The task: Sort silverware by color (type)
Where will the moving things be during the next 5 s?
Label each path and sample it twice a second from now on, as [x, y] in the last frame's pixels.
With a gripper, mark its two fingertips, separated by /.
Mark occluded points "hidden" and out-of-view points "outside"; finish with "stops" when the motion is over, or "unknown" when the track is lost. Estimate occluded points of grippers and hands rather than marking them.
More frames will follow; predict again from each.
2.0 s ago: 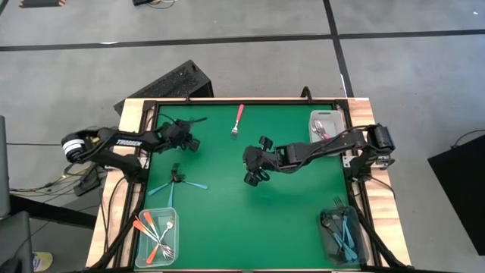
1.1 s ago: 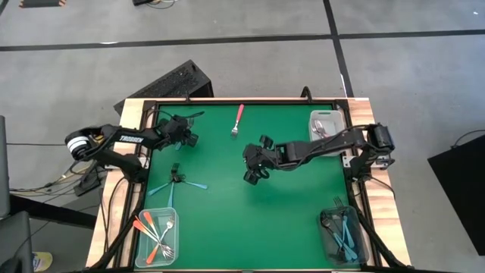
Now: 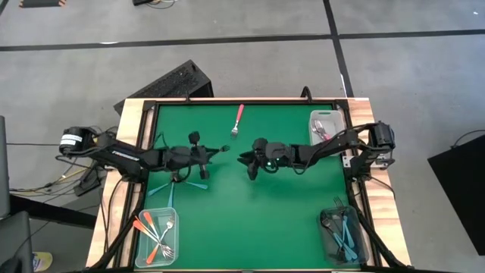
blue-handled black fork: [215, 153] [218, 154] [221, 154] [228, 155] [268, 165] [319, 189] [335, 215] [336, 228] [336, 231] [336, 234] [336, 235]
robot's left gripper: [219, 151]/[219, 151] [223, 150]/[223, 150] [227, 153]/[227, 153] [228, 158]/[228, 158] [225, 156]/[226, 162] [222, 159]/[223, 165] [221, 162]/[222, 168] [217, 161]/[218, 167] [193, 180]/[194, 185] [184, 178]/[185, 184] [187, 183]/[187, 183]
robot's right gripper: [238, 160]/[240, 156] [233, 160]/[236, 152] [230, 157]/[233, 149] [234, 150]/[235, 150] [258, 164]/[258, 164] [318, 181]/[318, 181] [343, 208]/[344, 206] [321, 206]/[324, 198] [286, 190]/[288, 183] [281, 187]/[283, 179] [272, 177]/[275, 170]

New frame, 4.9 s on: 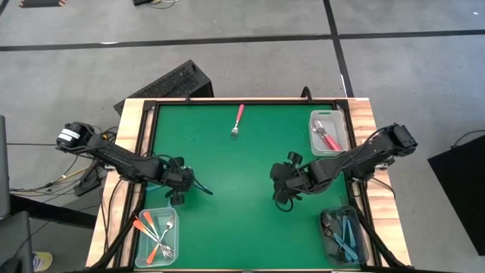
blue-handled black utensil: [189, 183] [200, 175] [215, 163] [222, 161] [227, 161] [251, 166] [275, 170] [299, 177] [323, 206] [330, 227] [329, 231]
blue-handled black fork: [173, 185] [183, 187] [196, 190] [209, 191] stops
blue-handled black fork: [166, 184] [176, 199] [185, 209] stops
robot's left gripper: [186, 182]/[187, 184] [203, 169]/[203, 169] [219, 160]/[219, 160] [224, 159]/[224, 159] [230, 160]/[230, 160] [232, 164]/[232, 164] [228, 178]/[228, 184] [220, 180]/[221, 186] [218, 180]/[219, 186] [218, 175]/[219, 181] [218, 175]/[219, 182]
robot's right gripper: [273, 180]/[276, 172] [257, 174]/[261, 167] [238, 165]/[240, 159] [230, 164]/[233, 155] [229, 162]/[231, 155] [231, 160]/[231, 160] [263, 166]/[263, 166] [292, 182]/[292, 182] [326, 211]/[326, 210] [331, 231]/[331, 229] [328, 224]/[330, 219]

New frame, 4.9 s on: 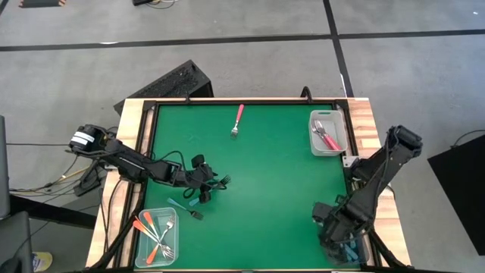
blue-handled black fork: [209, 191] [210, 191] [210, 191] [211, 190] [219, 172] [224, 166] [226, 159] [228, 155] [231, 153] [246, 148] [299, 179]
robot's left gripper: [218, 175]/[219, 182] [213, 179]/[215, 184] [210, 182]/[212, 188] [213, 184]/[214, 184] [226, 169]/[226, 169] [229, 162]/[229, 162] [234, 151]/[234, 151] [235, 146]/[235, 146] [239, 149]/[239, 149] [240, 151]/[241, 154] [237, 152]/[239, 159]
robot's right gripper: [332, 231]/[333, 227] [310, 195]/[312, 191] [286, 188]/[286, 183] [278, 164]/[280, 160] [259, 170]/[264, 160] [244, 158]/[250, 148] [241, 153]/[247, 143] [241, 149]/[247, 139] [241, 143]/[246, 136] [246, 140]/[247, 140] [292, 165]/[292, 165]

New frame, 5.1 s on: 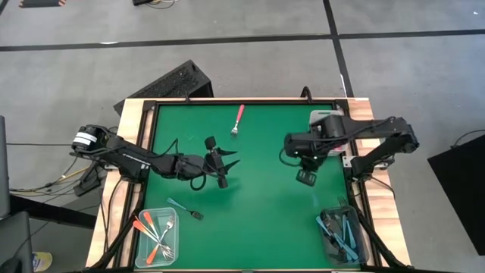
blue-handled black fork: [311, 187] [334, 215] [340, 233] [342, 239] stops
blue-handled black fork: [185, 209] [185, 209] [185, 209] [185, 209] [185, 209] [185, 209] [187, 207] [207, 181] [214, 180] [221, 179] [249, 179]
clear plastic container: [157, 237] [157, 237] [157, 237] [157, 237] [157, 238] [156, 238] [160, 237] [186, 226] stops
robot's left gripper: [237, 152]/[239, 159] [235, 154]/[237, 161] [234, 155]/[236, 162] [214, 169]/[215, 176] [198, 199]/[196, 206] [191, 210]/[189, 216] [199, 204]/[199, 204] [214, 179]/[214, 179] [227, 172]/[227, 172] [231, 174]/[231, 174] [233, 175]/[233, 176]
robot's right gripper: [305, 170]/[306, 169] [332, 203]/[332, 203] [339, 215]/[341, 209] [305, 214]/[306, 205] [274, 196]/[274, 187] [270, 195]/[271, 186] [265, 190]/[267, 181] [250, 179]/[254, 172] [240, 183]/[244, 175] [233, 182]/[237, 173] [236, 179]/[236, 179]

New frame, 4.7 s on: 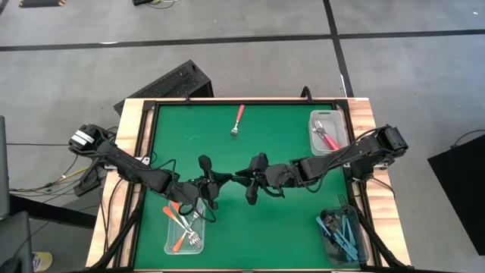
blue-handled black fork: [224, 178] [266, 179] [307, 180] [330, 203] [339, 223] [341, 228] stops
clear plastic container: [186, 226] [186, 226] [186, 226] [176, 229] [174, 230] [174, 230] [170, 229] [161, 225] [152, 222] stops
robot's left gripper: [232, 175]/[232, 175] [235, 180]/[235, 184] [235, 197]/[234, 202] [213, 207]/[212, 209] [211, 211]/[211, 212] [217, 216]/[216, 216] [211, 231]/[211, 231] [179, 236]/[179, 237] [206, 201]/[206, 201] [234, 149]/[235, 152] [239, 117]/[242, 123]
robot's right gripper: [234, 180]/[236, 174] [249, 178]/[249, 178] [303, 191]/[303, 190] [329, 205]/[329, 205] [347, 226]/[347, 226] [340, 232]/[341, 229] [321, 214]/[322, 211] [279, 174]/[280, 170] [258, 138]/[259, 133] [254, 123]/[257, 117] [263, 123]/[266, 118]

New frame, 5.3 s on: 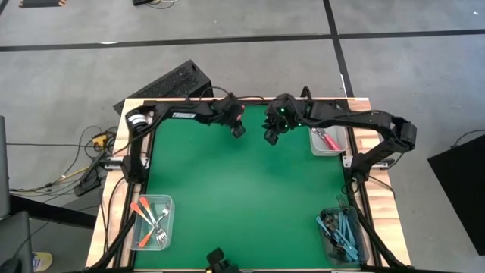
pink-handled silver fork: [237, 121] [242, 122] [242, 131] [240, 143] [243, 154] hidden hidden [323, 137] stops
robot's left gripper: [237, 117]/[241, 123] [239, 124]/[239, 126] [240, 131]/[240, 132] [240, 143]/[240, 144] [245, 157]/[245, 158] [250, 159]/[250, 161] [247, 146]/[247, 150] [233, 142]/[233, 146] [220, 133]/[220, 138] [205, 141]/[205, 147] [187, 146]/[187, 152]
robot's right gripper: [262, 127]/[265, 122] [261, 126]/[264, 121] [258, 136]/[260, 130] [252, 155]/[253, 145] [254, 163]/[254, 153] [256, 160]/[256, 158] [283, 145]/[284, 144] [323, 135]/[324, 134] [326, 137]/[330, 135] [298, 136]/[305, 130] [286, 156]/[286, 155]

